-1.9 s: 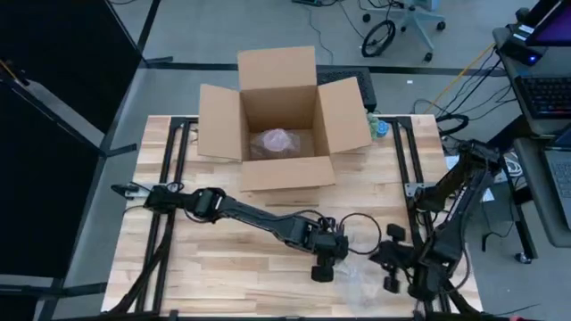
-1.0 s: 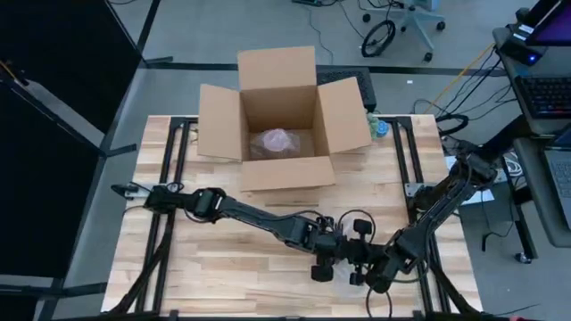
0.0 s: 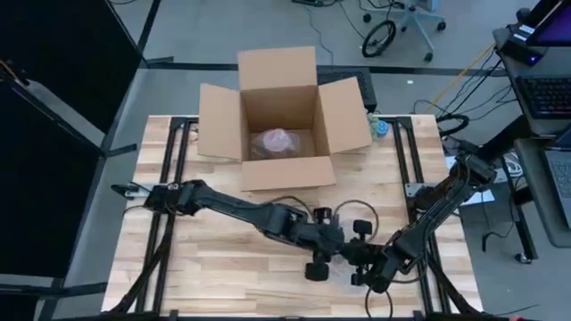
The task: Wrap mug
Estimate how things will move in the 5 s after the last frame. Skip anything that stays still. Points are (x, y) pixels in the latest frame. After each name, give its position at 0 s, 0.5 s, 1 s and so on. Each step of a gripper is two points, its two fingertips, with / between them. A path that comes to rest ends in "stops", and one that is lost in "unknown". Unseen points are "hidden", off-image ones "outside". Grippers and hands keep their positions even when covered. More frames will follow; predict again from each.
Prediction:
clear bubble wrap: (345, 258) (346, 258) (346, 259) (346, 259) (352, 264) (356, 266) (352, 264) (343, 259) (341, 258) stops
left gripper: (335, 257)/(337, 237) (337, 256)/(338, 241) (338, 256)/(339, 246) (340, 255)/(340, 250) (341, 255)/(341, 251) (341, 255)/(341, 251) (341, 255)/(341, 251) (340, 256)/(340, 249) (335, 267)/(335, 247) (337, 267)/(337, 247) (341, 260)/(341, 245)
right gripper: (340, 253)/(341, 250) (341, 255)/(342, 250) (342, 257)/(343, 250) (343, 259)/(344, 251) (349, 260)/(351, 243) (384, 269)/(386, 254) (362, 266)/(364, 255) (341, 258)/(341, 253) stops

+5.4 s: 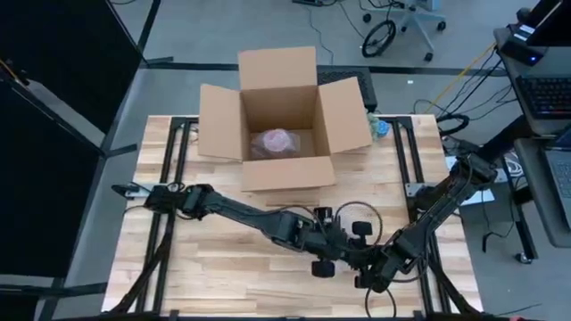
left gripper: (344, 255)/(344, 243) (344, 248)/(344, 243) (344, 248)/(344, 243) (344, 249)/(344, 244) (344, 250)/(344, 245) (339, 251)/(339, 246) (334, 251)/(335, 243) (330, 257)/(334, 239) (334, 259)/(337, 239) (335, 255)/(338, 243) (337, 251)/(338, 247)
right gripper: (341, 257)/(341, 252) (341, 256)/(341, 251) (340, 257)/(341, 251) (365, 271)/(367, 252) (346, 259)/(353, 242) (338, 248)/(341, 241) (337, 245)/(339, 241) (339, 247)/(341, 243) (339, 247)/(341, 243) (339, 251)/(342, 242) (339, 255)/(344, 241)

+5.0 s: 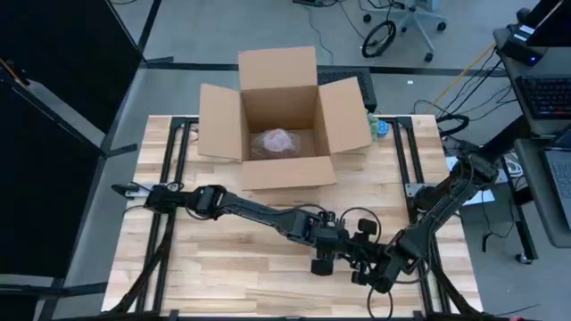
left gripper: (337, 251)/(338, 247) (338, 251)/(339, 247) (338, 251)/(339, 247) (338, 252)/(339, 248) (337, 254)/(338, 250) (337, 254)/(338, 250) (337, 254)/(338, 250) (336, 254)/(337, 250) (335, 254)/(336, 247) (337, 248)/(338, 243) (318, 257)/(318, 252)
right gripper: (339, 255)/(344, 241) (340, 256)/(344, 243) (344, 252)/(346, 243) (355, 253)/(357, 241) (360, 247)/(364, 237) (357, 250)/(360, 241) (349, 252)/(351, 236) (344, 250)/(347, 235) (342, 251)/(344, 237) stops

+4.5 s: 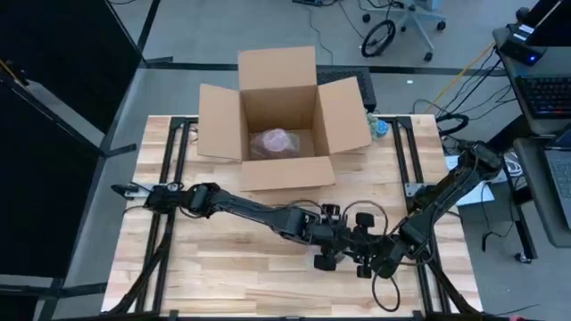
left gripper: (337, 248)/(338, 243) (318, 257)/(318, 252) (299, 266)/(298, 262) (294, 270)/(293, 265) (309, 264)/(308, 260) (325, 259)/(324, 254) (330, 256)/(329, 251) stops

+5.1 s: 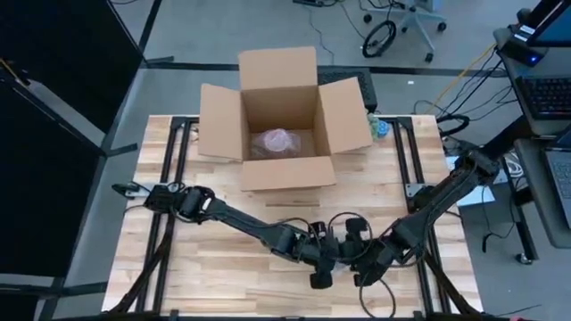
right gripper: (337, 259)/(336, 243) (335, 255)/(338, 239) (334, 250)/(339, 235) (329, 251)/(336, 237) (331, 252)/(337, 238) (343, 259)/(344, 241) (357, 271)/(352, 249) (350, 271)/(344, 251) (344, 270)/(336, 254) (337, 268)/(330, 253) (338, 268)/(331, 253)

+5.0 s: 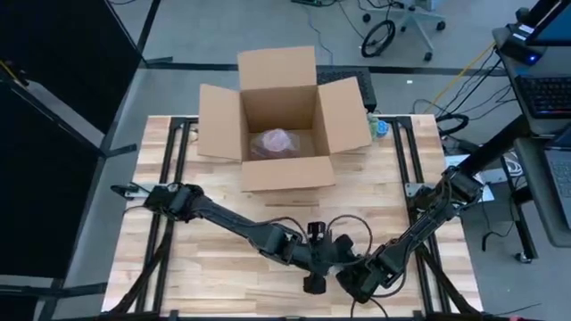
clear bubble wrap: (336, 258) (337, 259) (339, 260) (341, 261) (343, 261) (348, 262) (353, 261) stops
left gripper: (333, 266)/(333, 250) (330, 272)/(337, 255) (331, 271)/(338, 256) (332, 269)/(339, 258) (333, 268)/(339, 259) (334, 272)/(341, 259) (339, 275)/(346, 258) (341, 274)/(349, 257) stops
right gripper: (338, 268)/(331, 253) (338, 268)/(332, 253) (340, 269)/(334, 253) (342, 270)/(336, 253) (346, 270)/(340, 253) (357, 276)/(352, 258) (374, 286)/(375, 266) (380, 289)/(385, 270) (378, 290)/(382, 271) (377, 289)/(380, 270) (370, 290)/(368, 271)

